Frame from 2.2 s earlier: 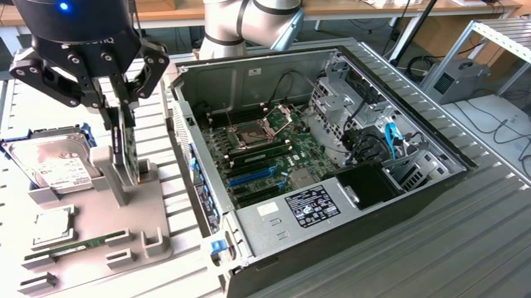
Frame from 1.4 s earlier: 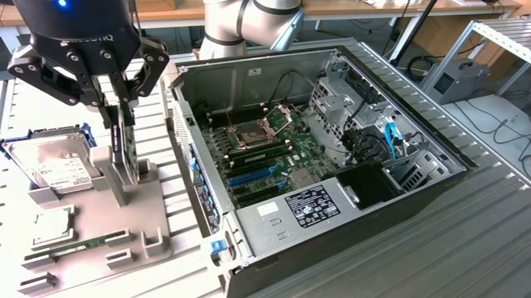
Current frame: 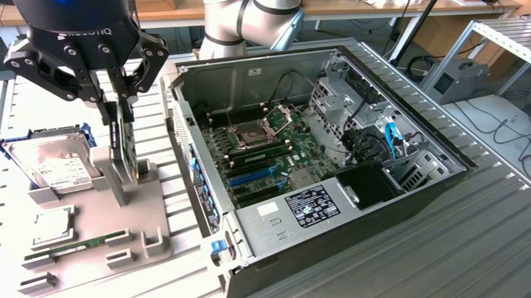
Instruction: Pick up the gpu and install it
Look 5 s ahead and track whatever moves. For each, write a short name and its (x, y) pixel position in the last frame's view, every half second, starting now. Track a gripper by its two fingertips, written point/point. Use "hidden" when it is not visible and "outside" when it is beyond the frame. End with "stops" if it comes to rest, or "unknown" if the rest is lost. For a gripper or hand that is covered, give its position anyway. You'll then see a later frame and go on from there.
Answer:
graphics card: (121, 132) (120, 130) (120, 129) (119, 127) (119, 125) (119, 123) (119, 123) (119, 122) (119, 121) (122, 120) (124, 120)
black Robotiq gripper: (107, 124)/(129, 121) (106, 123)/(129, 120) (106, 122)/(128, 119) (105, 120)/(128, 117) (104, 118)/(127, 115) (104, 117)/(127, 114) (104, 116)/(128, 113) (105, 115)/(128, 112) (105, 114)/(129, 111) (108, 114)/(131, 110) (111, 113)/(134, 110)

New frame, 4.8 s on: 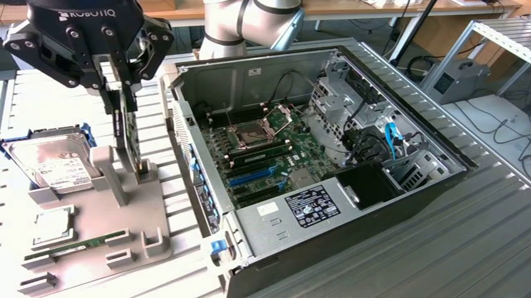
graphics card: (123, 120) (126, 119) (129, 118) (132, 118) (136, 117) (139, 116) (144, 115) (148, 114) (151, 114) (154, 113) (157, 112)
black Robotiq gripper: (109, 113)/(133, 110) (113, 113)/(136, 110) (116, 112)/(139, 109) (120, 112)/(142, 108) (123, 111)/(145, 108) (127, 111)/(148, 107) (131, 110)/(152, 107) (135, 110)/(156, 107) (139, 109)/(159, 106) (142, 109)/(163, 106) (145, 108)/(166, 105)

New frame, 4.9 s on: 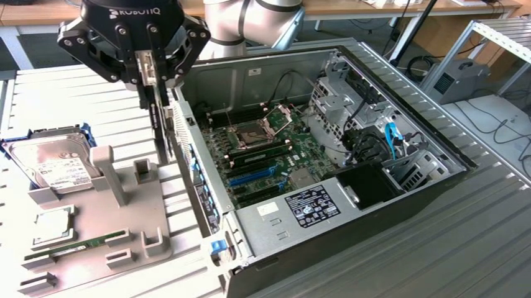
graphics card: (157, 113) (160, 112) (164, 111) (169, 111) (173, 110) (177, 109) (181, 108) (184, 108) (187, 107) (191, 107) (195, 106)
black Robotiq gripper: (144, 108)/(165, 105) (149, 107)/(168, 104) (153, 107)/(173, 104) (157, 106)/(176, 103) (161, 105)/(181, 102) (165, 105)/(185, 101) (168, 104)/(188, 101) (172, 103)/(191, 100) (176, 103)/(195, 99) (179, 102)/(198, 99) (183, 102)/(202, 98)

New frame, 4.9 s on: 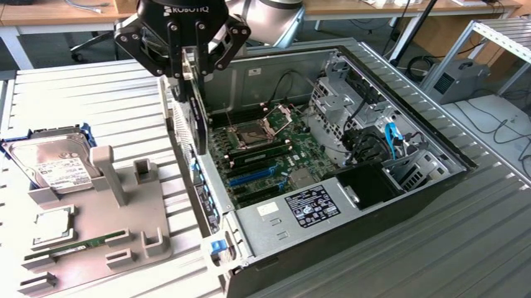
graphics card: (194, 106) (198, 106) (202, 105) (206, 105) (210, 104) (214, 104) (217, 103) (221, 103) (224, 103) (227, 103) (229, 103)
black Robotiq gripper: (183, 102)/(202, 99) (187, 101)/(206, 97) (191, 100)/(209, 97) (195, 100)/(213, 96) (199, 99)/(216, 96) (202, 99)/(220, 95) (206, 98)/(223, 95) (210, 97)/(227, 94) (213, 97)/(230, 94) (215, 96)/(232, 93) (218, 96)/(234, 93)

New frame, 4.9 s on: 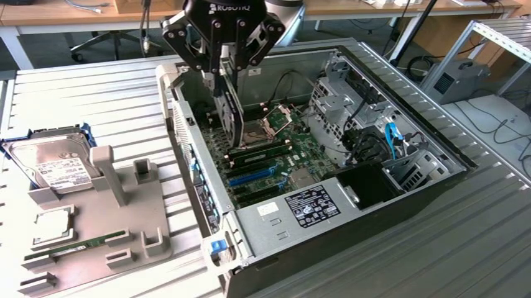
graphics card: (229, 103) (230, 103) (230, 104) (231, 106) (231, 108) (232, 110) (234, 111) (236, 113) (239, 114) (242, 115) (244, 116)
black Robotiq gripper: (217, 96)/(234, 93) (218, 97)/(235, 94) (219, 99)/(235, 95) (219, 100)/(236, 97) (220, 102)/(237, 99) (221, 104)/(238, 101) (223, 106)/(239, 102) (226, 107)/(242, 103) (229, 108)/(244, 105) (231, 109)/(247, 105) (233, 109)/(249, 106)

